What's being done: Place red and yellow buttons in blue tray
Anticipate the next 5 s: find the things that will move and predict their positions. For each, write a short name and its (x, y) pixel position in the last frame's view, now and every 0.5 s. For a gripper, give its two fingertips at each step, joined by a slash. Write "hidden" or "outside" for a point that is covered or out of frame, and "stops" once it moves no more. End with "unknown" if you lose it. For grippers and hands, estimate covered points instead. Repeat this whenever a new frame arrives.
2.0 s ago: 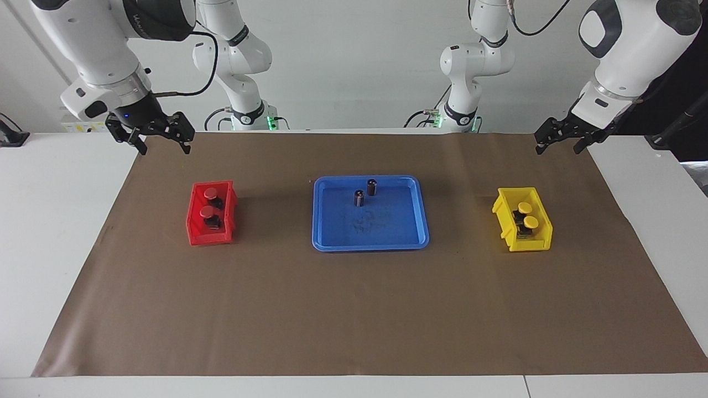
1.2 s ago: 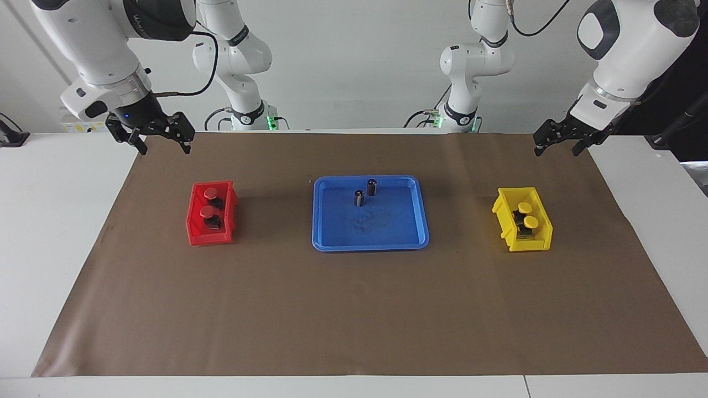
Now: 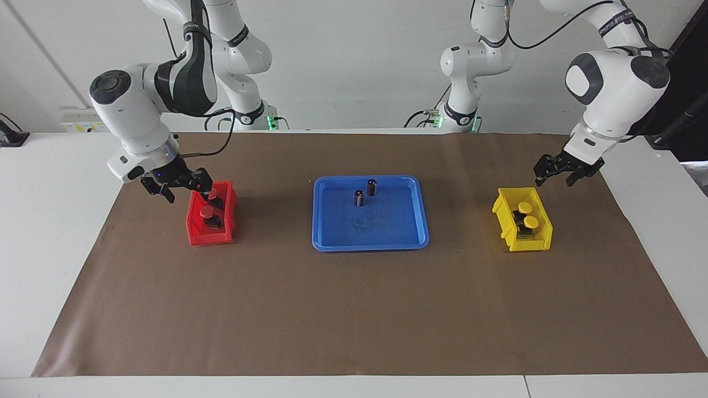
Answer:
red push button: (209, 217) (209, 217) (209, 217) (209, 217) (208, 217) (202, 214) (253, 209) (338, 216) (355, 219) (360, 220) (362, 220)
yellow push button: (522, 212) (522, 212) (522, 212) (522, 212) (522, 212) (522, 212) (522, 212) (522, 209) (498, 203) (470, 196) (436, 202)
robot's left gripper: (539, 186)/(567, 185) (527, 200)/(550, 198) (519, 210)/(541, 207) (517, 212)/(539, 208) (515, 211)/(536, 208) (514, 211)/(534, 208) (515, 211)/(531, 208) (517, 208)/(529, 206) (535, 178)/(549, 176) (476, 175)/(491, 173) (433, 203)/(448, 202)
robot's right gripper: (175, 202)/(206, 200) (189, 213)/(213, 212) (195, 217)/(215, 216) (197, 219)/(217, 217) (201, 219)/(215, 217) (192, 215)/(207, 212) (236, 210)/(252, 207) (339, 214)/(354, 213) (356, 225)/(370, 224) (355, 222)/(368, 222) (328, 219)/(354, 220)

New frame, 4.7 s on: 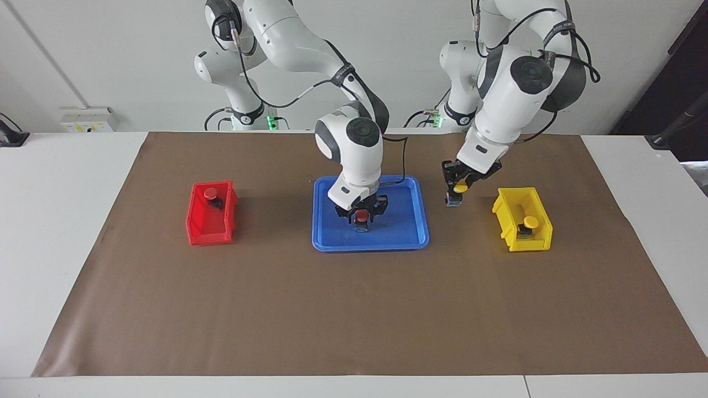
red push button: (214, 198) (214, 198) (214, 198) (214, 198) (214, 198) (214, 198) (212, 198) (210, 198) (241, 201) (293, 210) (321, 217)
yellow push button: (457, 193) (417, 211) (395, 225) (388, 227) (383, 222) stops
robot's left gripper: (450, 190)/(465, 188) (412, 207)/(426, 206) (387, 223)/(400, 222) (380, 225)/(393, 224) (375, 219)/(388, 219) (376, 217)/(391, 217) (380, 210)/(401, 210) (457, 191)/(481, 188) (524, 217)/(546, 213) stops
robot's right gripper: (350, 222)/(370, 221) (273, 216)/(302, 216) (213, 204)/(240, 201) (198, 198)/(223, 194) (197, 197)/(220, 192) (202, 197)/(222, 193) (202, 196)/(219, 192) (204, 197)/(217, 193) (218, 193)/(233, 190) (294, 203)/(309, 202) (317, 214)/(331, 212)

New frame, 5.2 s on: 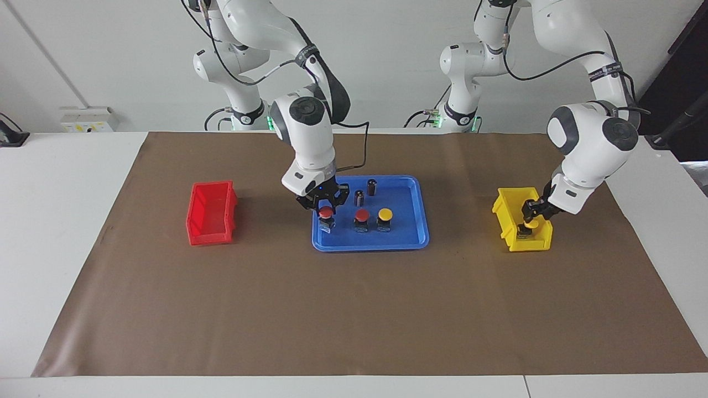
yellow push button: (528, 226) (528, 226) (528, 222) (519, 208) (477, 196) (431, 216) (408, 226) stops
robot's left gripper: (527, 222)/(545, 219) (524, 224)/(541, 221) (524, 225)/(537, 223) (530, 194)/(544, 193) (461, 194)/(476, 192) (411, 217)/(425, 215) (401, 225)/(415, 223) (397, 223)/(412, 222) (410, 203)/(428, 201) (484, 186)/(507, 182) (511, 168)/(545, 164)
robot's right gripper: (319, 214)/(333, 212) (322, 218)/(335, 216) (322, 220)/(340, 217) (291, 216)/(318, 214) (184, 175)/(221, 177) (142, 151)/(180, 155) (124, 149)/(162, 152) (123, 149)/(161, 151) (125, 149)/(164, 151) stops

